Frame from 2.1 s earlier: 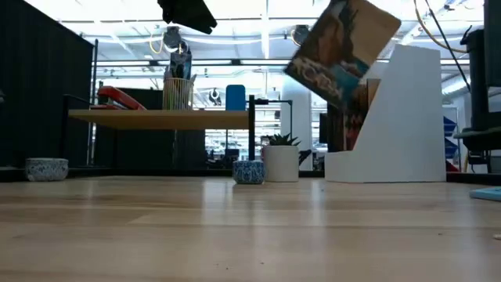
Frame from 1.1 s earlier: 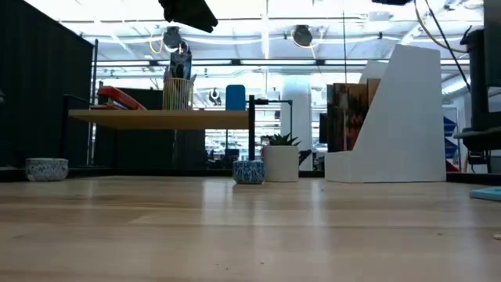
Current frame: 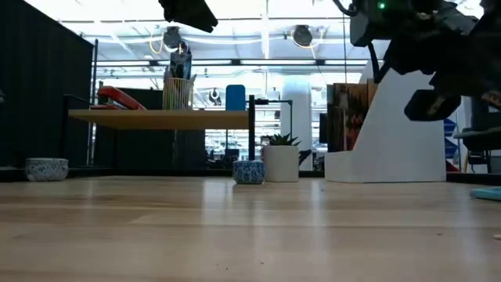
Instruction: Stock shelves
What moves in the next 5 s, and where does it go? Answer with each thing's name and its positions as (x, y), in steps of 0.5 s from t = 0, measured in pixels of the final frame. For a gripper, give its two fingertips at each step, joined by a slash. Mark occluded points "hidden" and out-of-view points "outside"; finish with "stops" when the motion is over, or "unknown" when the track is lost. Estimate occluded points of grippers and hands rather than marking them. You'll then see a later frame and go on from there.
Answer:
Arcadia illustrated notebook: (495, 99) (492, 118) (493, 167) (494, 186) stops
right gripper: (492, 91)/(494, 100) (492, 110)/(488, 129) (443, 72)/(447, 74) (362, 46)/(369, 44) (344, 53)/(352, 51) (363, 72)/(372, 69) (366, 83)/(377, 80) (367, 86)/(377, 83) (370, 85)/(376, 82) (368, 92)/(374, 89) (368, 91)/(373, 89)

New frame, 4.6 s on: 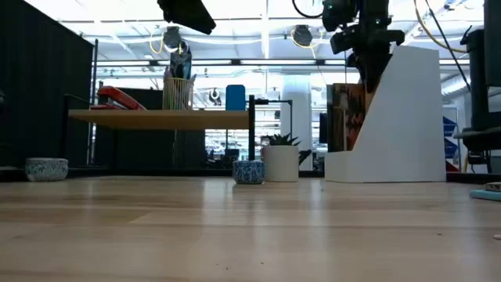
plain brown notebook: (387, 128) (386, 125) (370, 82) (349, 28) (440, 14) hidden hidden hidden hidden (490, 179) (490, 179)
right gripper: (367, 93)/(373, 91) (368, 90)/(373, 88) outside outside outside outside (497, 67)/(499, 74) (490, 74)/(485, 83) (482, 83)/(467, 95) (466, 89)/(445, 103) (422, 85)/(412, 91)

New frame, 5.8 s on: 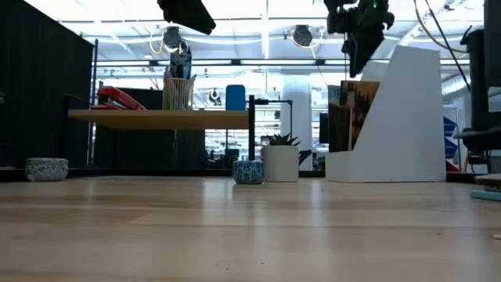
Arcadia illustrated notebook: (368, 128) (369, 127) (369, 127) (366, 113) (346, 71) (330, 42) hidden hidden hidden hidden hidden
right gripper: (352, 78)/(359, 73) (355, 84)/(361, 81) (358, 91)/(362, 89) (356, 80)/(360, 79) (339, 31)/(343, 30) (323, 6)/(326, 5) outside outside (497, 31)/(499, 39) (497, 60)/(499, 70) (498, 73)/(498, 88)

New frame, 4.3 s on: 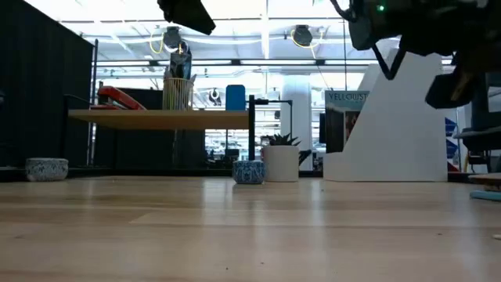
Yellowstone notebook: (353, 133) (353, 133) (353, 133) (353, 133) (353, 133) (353, 133) (353, 133) (353, 132) (353, 127) (348, 100) (328, 61)
left gripper: (209, 34)/(215, 27) (209, 34)/(215, 27) (209, 34)/(215, 27) (210, 36)/(216, 29) (212, 41)/(218, 33) (211, 44)/(217, 36) stops
right gripper: (497, 55)/(499, 63) (498, 67)/(499, 80) (499, 80)/(497, 98) (453, 73)/(453, 89) (338, 38)/(344, 38) (325, 52)/(331, 49) (337, 80)/(342, 77) (336, 93)/(341, 90) (336, 98)/(340, 96) (332, 69)/(336, 67) (319, 23)/(323, 21)

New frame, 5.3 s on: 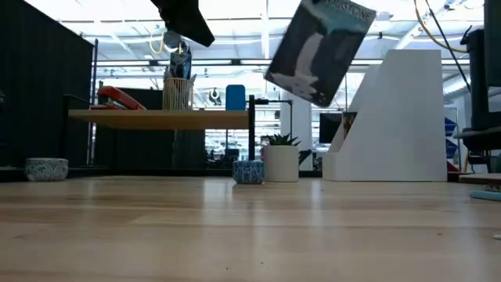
Yellowstone notebook: (320, 45) (356, 0) (461, 15) hidden (492, 109) (492, 121) (492, 141) (492, 161) (492, 165) stops
right gripper: (314, 3)/(318, 2) outside (481, 9)/(478, 17) (490, 47)/(487, 55) (498, 87)/(493, 99) (465, 92)/(460, 102) (408, 83)/(408, 87) (351, 74)/(356, 71) (342, 96)/(348, 92) (345, 125)/(352, 122) (347, 132)/(351, 129)

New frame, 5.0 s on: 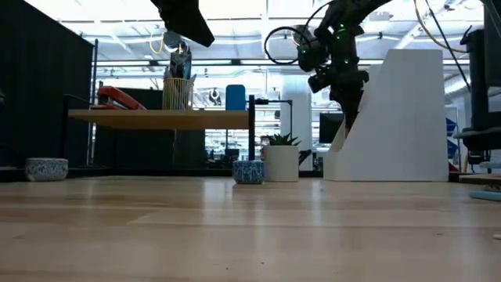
small reddish illustrated notebook: (363, 145) (342, 109) hidden hidden hidden hidden hidden hidden hidden hidden (312, 8)
left gripper: (208, 47)/(214, 39) (208, 47)/(214, 39) outside outside outside outside outside outside outside outside (288, 23)/(290, 17)
right gripper: (347, 132)/(351, 129) (327, 89)/(330, 87) outside outside outside outside outside outside outside outside outside

